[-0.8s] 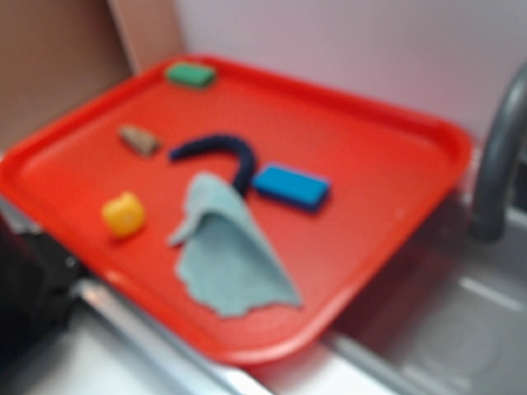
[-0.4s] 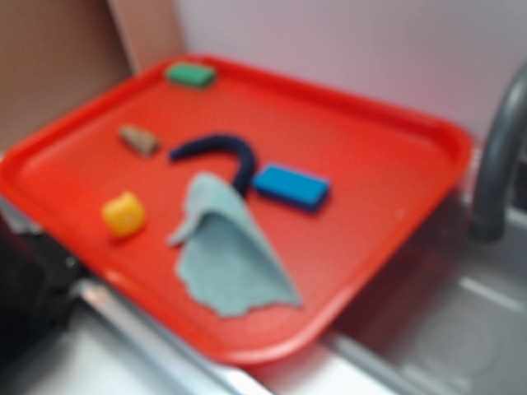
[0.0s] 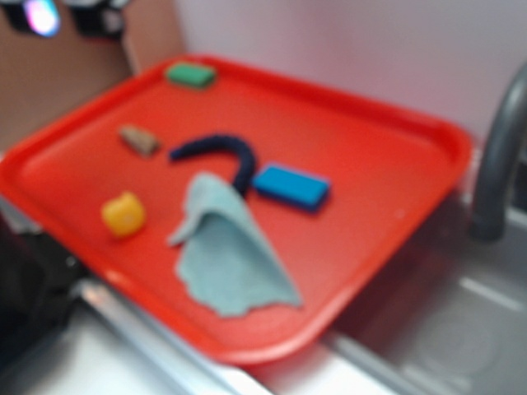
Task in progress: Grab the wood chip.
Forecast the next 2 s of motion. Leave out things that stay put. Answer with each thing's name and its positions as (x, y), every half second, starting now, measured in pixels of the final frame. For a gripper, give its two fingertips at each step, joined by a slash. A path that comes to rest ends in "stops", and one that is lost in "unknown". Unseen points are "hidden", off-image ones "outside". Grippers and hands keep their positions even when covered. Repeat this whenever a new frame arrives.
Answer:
brown wood chip: (139, 140) (139, 140) (143, 140) (146, 136) (133, 123)
black robot gripper: (49, 33)/(86, 35) (82, 84)/(125, 79) (115, 124)/(155, 116) (137, 137)/(161, 133) (126, 120)/(142, 121)

